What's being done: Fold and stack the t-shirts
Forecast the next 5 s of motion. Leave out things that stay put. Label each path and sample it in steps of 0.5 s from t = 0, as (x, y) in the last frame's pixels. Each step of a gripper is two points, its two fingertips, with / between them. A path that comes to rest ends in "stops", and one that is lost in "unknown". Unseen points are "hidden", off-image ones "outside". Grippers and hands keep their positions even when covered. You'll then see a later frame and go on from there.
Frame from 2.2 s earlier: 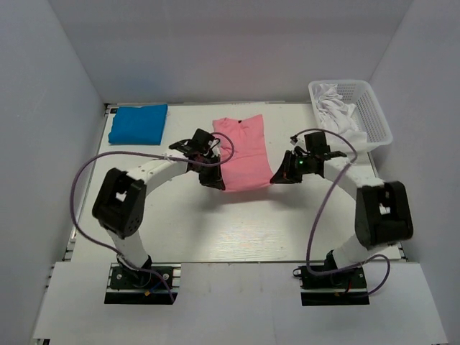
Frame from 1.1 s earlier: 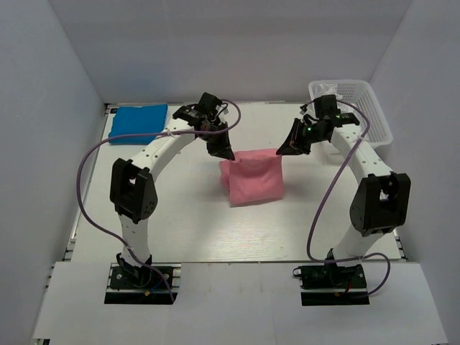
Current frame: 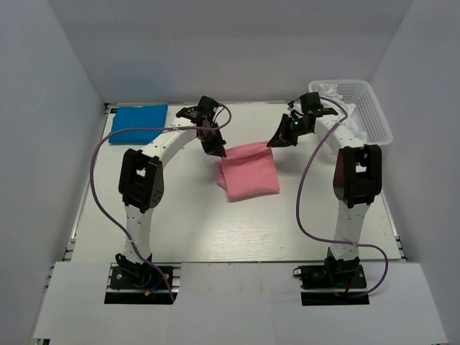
pink t-shirt: (249, 172) (248, 170) (246, 169) (245, 170) (245, 170) (245, 170) (245, 170) (246, 169) (241, 164) (225, 147) (208, 131)
robot's left gripper: (225, 155)/(225, 155) (223, 152)/(223, 152) (223, 157)/(223, 157) (201, 153)/(220, 142) (213, 163)/(233, 154) (216, 158)/(234, 149) (216, 153)/(233, 145) (211, 162)/(230, 152) (221, 179)/(238, 171) (234, 171)/(234, 171) (209, 133)/(209, 133)
robot's right gripper: (268, 145)/(268, 145) (269, 140)/(269, 140) (265, 140)/(265, 140) (252, 128)/(265, 136) (250, 133)/(262, 140) (241, 134)/(252, 145) (245, 135)/(256, 146) (270, 124)/(283, 135) (290, 131)/(306, 142) (302, 140)/(319, 153) (310, 148)/(328, 160)

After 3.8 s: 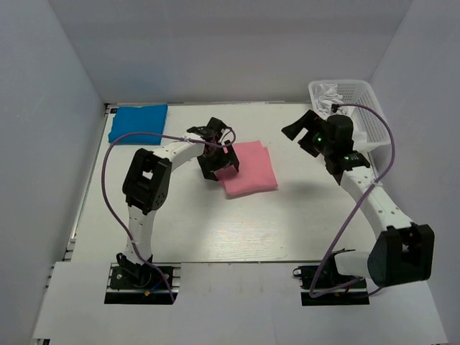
pink t-shirt: (247, 169) (230, 153) (213, 136) (194, 122) (167, 115) (154, 103) (155, 98) (152, 114) (145, 121) (141, 123) (140, 123)
robot's left gripper: (218, 179)/(237, 170) (232, 176)/(235, 174) (219, 152)/(219, 152) (181, 107)/(181, 107) (150, 100)/(150, 100) (135, 94)/(135, 94) (140, 90)/(140, 90) (142, 109)/(142, 109) (126, 116)/(126, 116) (115, 127)/(134, 120) (104, 112)/(123, 102)
robot's right gripper: (284, 129)/(299, 140) (298, 137)/(315, 149) (308, 146)/(326, 158) (313, 151)/(332, 163) (314, 151)/(333, 165) (313, 150)/(331, 164) (312, 151)/(330, 164) (311, 150)/(329, 163) (309, 148)/(327, 162) (307, 148)/(325, 162) (303, 148)/(321, 160)

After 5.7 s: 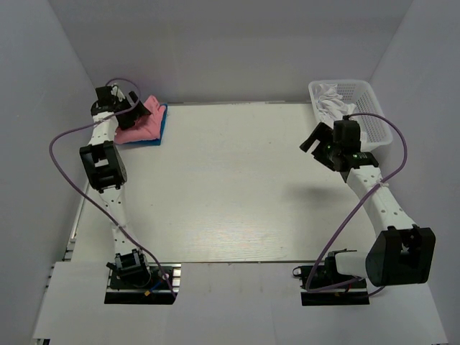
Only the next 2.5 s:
robot's left gripper: (136, 122)/(150, 112) (139, 108)/(151, 100) (126, 95)/(142, 88) (132, 114)/(146, 105) (126, 111)/(141, 101) (125, 97)/(144, 87)

